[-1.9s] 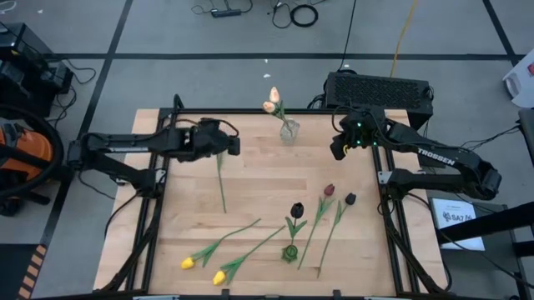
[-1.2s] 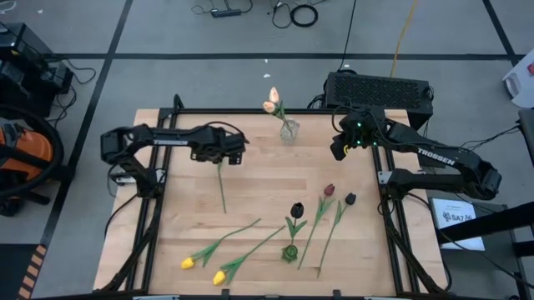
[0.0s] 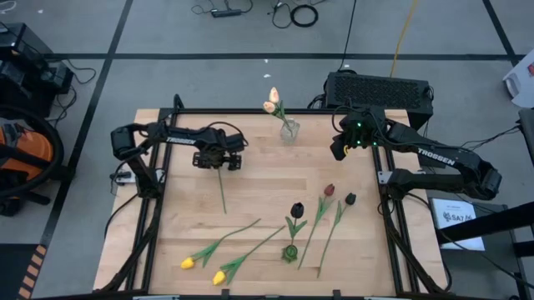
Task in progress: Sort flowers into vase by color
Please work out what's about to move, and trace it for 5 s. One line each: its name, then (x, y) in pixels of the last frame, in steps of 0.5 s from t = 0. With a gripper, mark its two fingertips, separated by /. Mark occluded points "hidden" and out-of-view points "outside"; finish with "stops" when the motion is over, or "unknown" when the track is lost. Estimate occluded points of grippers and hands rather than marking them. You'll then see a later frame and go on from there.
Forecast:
dark red tulip: (220, 168) (220, 168) (222, 168) (230, 159) (241, 172) (261, 205) (275, 222) (285, 227) (291, 238) (289, 239) (290, 250)
black tulip: (295, 226) (295, 226) (295, 226) (295, 226) (295, 226) (295, 226) (295, 226) (296, 228) (311, 264) (318, 254) (320, 253)
green glass vase: (290, 253) (290, 253) (290, 253) (290, 253) (290, 253) (290, 253) (290, 253) (290, 255) (297, 272) (294, 262) (293, 259)
robot's left gripper: (210, 169)/(229, 170) (214, 168)/(226, 168) (222, 164)/(222, 165) (230, 149)/(230, 149) (249, 172)/(249, 172) (266, 212)/(266, 212) (280, 224)/(280, 225) (289, 228)/(289, 228) (293, 234)/(293, 235) (293, 234)/(294, 235) (294, 245)/(295, 246)
robot's right gripper: (332, 139)/(332, 139) (332, 139)/(332, 139) (338, 145)/(338, 145) (362, 161)/(362, 161) (362, 164)/(362, 164) stops

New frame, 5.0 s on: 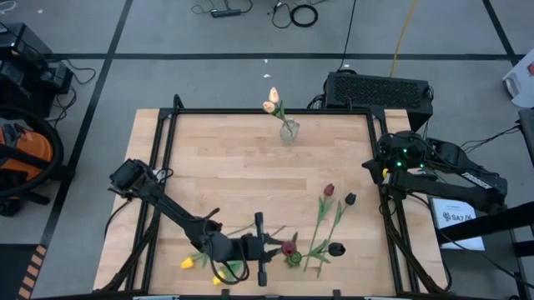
dark red tulip: (290, 250) (295, 252) (300, 251) (303, 252) (303, 250) (304, 247) (308, 243) stops
robot's left gripper: (294, 245)/(295, 246) (297, 250)/(297, 251) (300, 248)/(300, 249) (304, 250)/(304, 252) (304, 249)/(304, 251) (304, 245)/(304, 255) (299, 235)/(299, 249) (272, 219)/(276, 231) (263, 220)/(269, 226) (222, 234)/(226, 236) (211, 243)/(215, 246)

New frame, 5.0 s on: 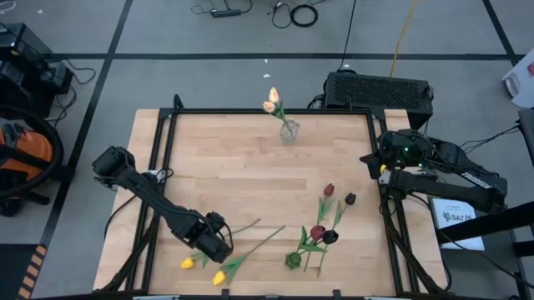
yellow tulip: (214, 247) (214, 247) (214, 247) (216, 244) (218, 244) (216, 245) (201, 207) (239, 161) (250, 162) (259, 163) (258, 163)
robot's left gripper: (211, 243)/(215, 246) (214, 245)/(217, 248) (212, 243)/(215, 247) (215, 240)/(218, 244) (220, 240)/(223, 244) (214, 241)/(215, 241) (206, 206)/(206, 206) (240, 160)/(241, 160) (258, 161)/(258, 161) stops
robot's right gripper: (359, 160)/(359, 160) (358, 158)/(358, 158) (354, 157)/(354, 157) (350, 157)/(350, 157) (349, 156)/(349, 156) (349, 156)/(349, 156) (349, 156)/(349, 156) (326, 140)/(326, 140) (305, 133)/(305, 133) (284, 155)/(284, 154) (269, 161)/(266, 157)

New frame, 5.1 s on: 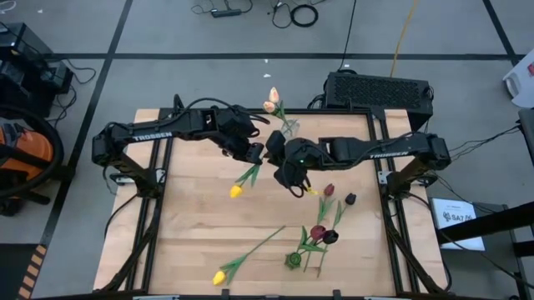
yellow tulip: (258, 163) (260, 162) (265, 162) (266, 162) (269, 160) (270, 157) (269, 156) (280, 147) (300, 124) (312, 101) (305, 85)
robot's left gripper: (260, 162)/(260, 162) (263, 160)/(263, 160) (270, 158)/(270, 158) (271, 157)/(271, 157) (273, 156)/(273, 157) (274, 152)/(275, 153) (275, 146)/(276, 146) (275, 144)/(277, 145) (255, 128)/(257, 130) (235, 132)/(237, 134) (229, 138)/(230, 140)
robot's right gripper: (268, 161)/(264, 156) (275, 153)/(273, 150) (276, 148)/(275, 145) (276, 148)/(275, 146) (276, 146)/(275, 144) (277, 145)/(277, 145) (277, 147)/(277, 147) (290, 146)/(290, 146) (325, 123)/(325, 123) (308, 116)/(308, 115) (296, 101)/(296, 101)

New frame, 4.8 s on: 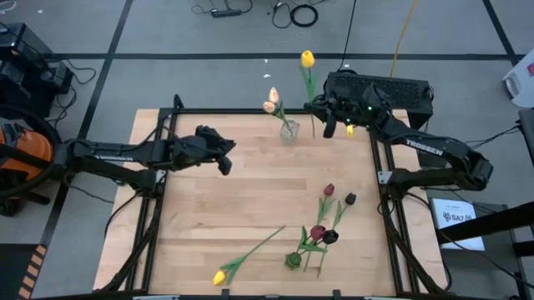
yellow tulip: (310, 88) (298, 82) (289, 89) (289, 95) (298, 90) (290, 97) (286, 100) (287, 98) (292, 106) (298, 109) (299, 105)
robot's left gripper: (234, 141)/(236, 143) (222, 137)/(223, 139) stops
robot's right gripper: (303, 105)/(303, 105) (290, 95)/(290, 95) (283, 102)/(283, 102) (285, 108)/(285, 108) (291, 100)/(291, 100) (287, 106)/(287, 106) (283, 114)/(283, 114) (284, 115)/(284, 111) (288, 123)/(288, 116) (294, 125)/(295, 118) (310, 123)/(313, 117)

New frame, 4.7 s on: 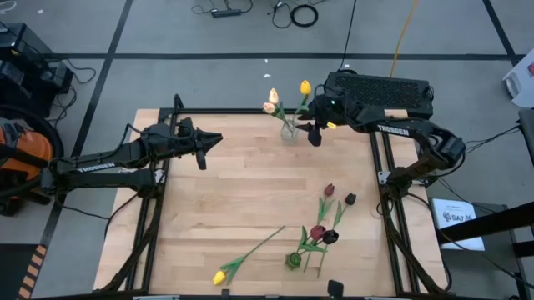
black tulip: (335, 227) (335, 227) (335, 227) (335, 227) (335, 227) (335, 227) (335, 227) (338, 226) (350, 206) (355, 193) (358, 217)
robot's right gripper: (295, 126)/(297, 119) (322, 122)/(327, 117) (339, 139)/(346, 138) (345, 177)/(354, 178) (343, 203)/(350, 206) (336, 218)/(343, 220) (334, 219)/(341, 221) (339, 212)/(339, 212) (349, 196)/(349, 196) (352, 188)/(352, 188) (356, 211)/(356, 211)

